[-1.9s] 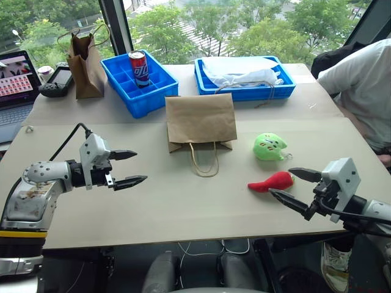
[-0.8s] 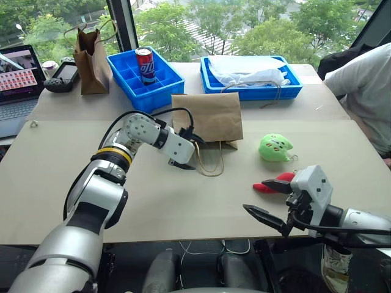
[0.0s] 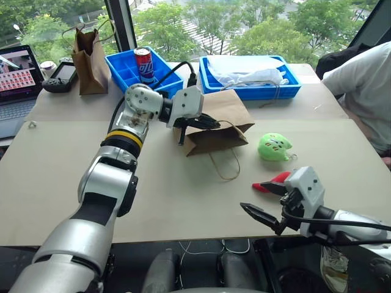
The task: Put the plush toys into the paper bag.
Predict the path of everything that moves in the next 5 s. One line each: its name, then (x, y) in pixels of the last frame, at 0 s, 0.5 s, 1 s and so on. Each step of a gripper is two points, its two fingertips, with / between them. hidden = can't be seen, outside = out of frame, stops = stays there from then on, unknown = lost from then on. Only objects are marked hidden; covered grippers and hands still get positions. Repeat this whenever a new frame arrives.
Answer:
brown paper bag: (213, 123) (211, 134) (210, 138) (207, 134) (208, 128) (210, 127) (212, 129) (215, 133) (213, 137) (210, 135) (209, 132)
red chili plush toy: (277, 183) (274, 181) (272, 179) (270, 179) (271, 179) (272, 180) (272, 170) (242, 151) (215, 144) hidden hidden
green plush toy: (274, 147) (271, 146) (268, 145) (266, 144) (266, 144) (268, 145) (269, 145) (271, 145) (270, 145) (269, 145) (266, 146)
left gripper: (220, 124)/(219, 126) (222, 124)/(222, 126) (213, 129)/(212, 132) (208, 108)/(207, 110) (207, 106)/(207, 108) (212, 115)/(211, 116) (214, 118)/(214, 120) (224, 118)/(224, 120) (232, 121)/(232, 123) (225, 122)/(224, 123) (219, 121)/(218, 123)
right gripper: (260, 184)/(239, 203) (226, 160)/(224, 162) (221, 166)/(218, 168) (218, 165)/(216, 167) (223, 156)/(220, 158) (261, 160)/(253, 175) (279, 163)/(272, 178) (245, 152)/(243, 159) (214, 145)/(209, 154) (263, 131)/(246, 152) (270, 138)/(259, 148)

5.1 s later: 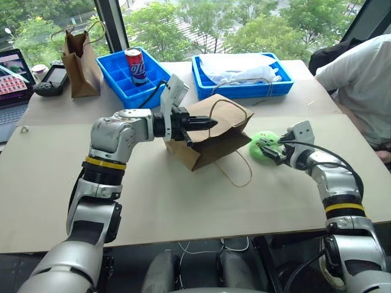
brown paper bag: (208, 131) (211, 134) (211, 135) (208, 136) (205, 136) (203, 132) (201, 129) (199, 140) (196, 139) (199, 138) (201, 143)
green plush toy: (265, 146) (264, 150) (233, 155) (211, 149) (209, 145) (211, 135) (212, 125) (206, 132) (204, 133) (207, 133) hidden
left gripper: (218, 121)/(218, 123) (226, 123)/(226, 125) (231, 126)/(230, 128) (228, 127)/(228, 129) (223, 121)/(223, 123) (216, 112)/(216, 114) (210, 104)/(209, 106) (198, 105)/(197, 107) (164, 93)/(171, 106) (148, 128)/(153, 148) (172, 140)/(178, 163)
right gripper: (268, 140)/(260, 148) (269, 150)/(267, 153) (238, 154)/(236, 157) (218, 146)/(212, 152) (238, 136)/(223, 150) (237, 129)/(229, 137) (236, 121)/(234, 123) (215, 126)/(213, 128) (224, 104)/(212, 133) (227, 144)/(222, 162) (205, 144)/(203, 149)

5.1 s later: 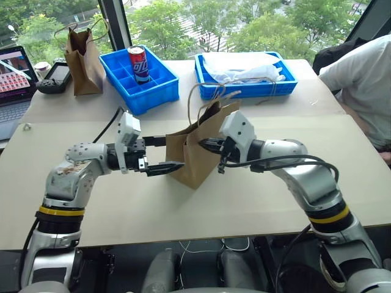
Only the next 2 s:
brown paper bag: (201, 145) (202, 144) (211, 144) (215, 154) (216, 156)
left gripper: (178, 140)/(185, 164) (189, 145)/(200, 166) (194, 151)/(195, 153) (185, 149)/(186, 151) (178, 148)/(178, 150)
right gripper: (200, 141)/(198, 143) (191, 143)/(189, 145) (197, 139)/(195, 141) (242, 164)/(241, 166) (276, 187)/(275, 189)

